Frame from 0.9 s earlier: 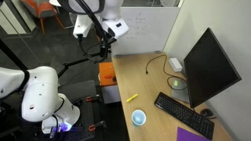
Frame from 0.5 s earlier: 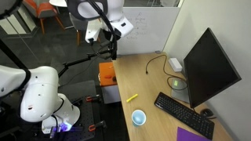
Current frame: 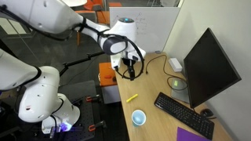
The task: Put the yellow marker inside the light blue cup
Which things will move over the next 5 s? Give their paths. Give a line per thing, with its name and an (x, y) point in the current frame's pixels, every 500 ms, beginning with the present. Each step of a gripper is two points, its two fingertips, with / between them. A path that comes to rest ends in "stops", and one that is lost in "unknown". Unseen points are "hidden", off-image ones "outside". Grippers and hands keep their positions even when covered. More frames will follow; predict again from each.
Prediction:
yellow marker: (132, 98) (132, 98) (132, 98) (132, 98) (132, 98) (132, 98) (133, 98) (137, 96) (139, 94) (142, 95) (143, 97)
gripper: (132, 79)/(130, 70) (135, 96)/(131, 87) (135, 95)/(130, 86) (135, 96)/(129, 89) (137, 98)/(131, 91) (136, 99)/(133, 95) (136, 98)/(135, 96) (142, 96)/(141, 95) (143, 94)/(143, 93) (145, 95)/(146, 94) (145, 98)/(147, 97)

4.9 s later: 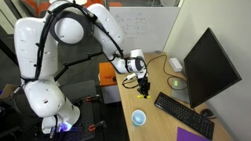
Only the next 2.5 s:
yellow marker: (144, 97) (140, 98) (139, 99) (144, 106) (140, 111) (140, 115)
gripper: (146, 97)/(147, 96) (140, 99)/(142, 98) (137, 100)/(140, 100) (142, 107)/(145, 108) (139, 111)/(141, 112) (139, 114)/(142, 115)

